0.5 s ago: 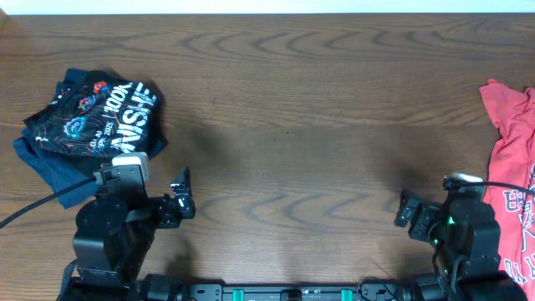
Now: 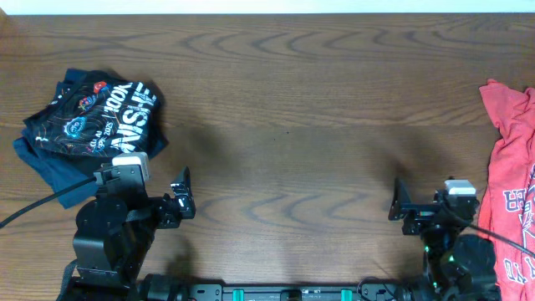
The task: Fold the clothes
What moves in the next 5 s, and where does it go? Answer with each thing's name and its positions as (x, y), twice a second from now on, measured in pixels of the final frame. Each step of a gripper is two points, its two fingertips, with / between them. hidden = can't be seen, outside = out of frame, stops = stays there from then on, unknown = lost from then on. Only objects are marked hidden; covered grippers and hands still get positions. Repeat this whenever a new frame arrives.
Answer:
robot's right gripper: (398, 177)/(446, 177) (388, 164)/(434, 162) (378, 171)/(423, 165) stops

